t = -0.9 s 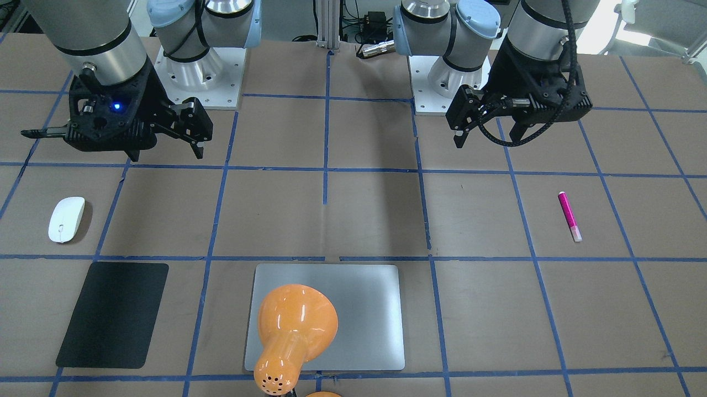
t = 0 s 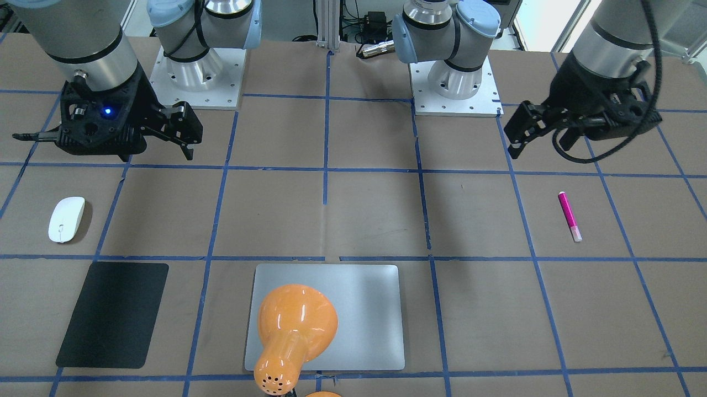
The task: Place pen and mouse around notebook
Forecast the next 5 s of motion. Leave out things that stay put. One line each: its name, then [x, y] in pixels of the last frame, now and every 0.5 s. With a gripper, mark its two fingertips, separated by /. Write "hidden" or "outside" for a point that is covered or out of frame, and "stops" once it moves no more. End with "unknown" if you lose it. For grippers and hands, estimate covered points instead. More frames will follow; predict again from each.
white computer mouse: [66, 219] [66, 219] [66, 219] [66, 219] [66, 219] [66, 219] [67, 233] [68, 255] [83, 278] [109, 299] [113, 299]
pink pen: [569, 216] [569, 216] [569, 216] [569, 216] [569, 216] [571, 215] [554, 218] [524, 224] [469, 230] [396, 236] [370, 233]
robot's left gripper: [560, 148]/[513, 155] [611, 178]/[572, 184] [594, 212]/[559, 211] [587, 219]/[554, 217] [578, 220]/[556, 219] [571, 218]/[565, 218] [580, 217]/[574, 217] [549, 224]/[543, 226] [474, 236]/[469, 240] [395, 235]/[393, 240] [353, 225]/[351, 231]
robot's right gripper: [188, 156]/[131, 157] [130, 164]/[78, 168] [80, 199]/[33, 204] [81, 211]/[38, 217] [84, 216]/[42, 219] [91, 212]/[50, 213] [81, 214]/[53, 215] [62, 237]/[30, 238] [120, 265]/[89, 266] [130, 286]/[100, 287] [134, 288]/[100, 289]

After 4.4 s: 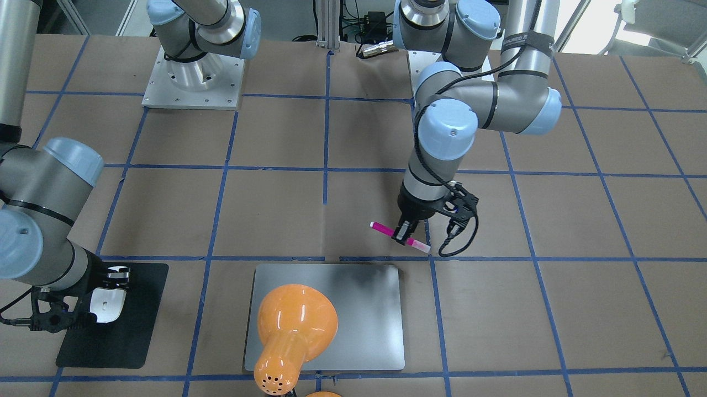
pink pen: [400, 236] [374, 233] [348, 230] [324, 227] stops
robot's left gripper: [407, 236]/[404, 242] [355, 225]/[353, 231] [339, 226]/[338, 232] [328, 225]/[327, 231] [328, 219]/[325, 234] [332, 193]/[321, 225] [378, 168]/[350, 192] [458, 140]/[418, 150] [513, 145]/[466, 152] [501, 169]/[449, 173] [498, 162]/[446, 163]
robot's right gripper: [129, 285]/[99, 286] [134, 287]/[103, 288] [124, 290]/[75, 291] [124, 254]/[69, 255] [176, 184]/[117, 185] [192, 152]/[133, 152] [201, 154]/[142, 152] [220, 158]/[161, 157] [224, 154]/[166, 154] stops

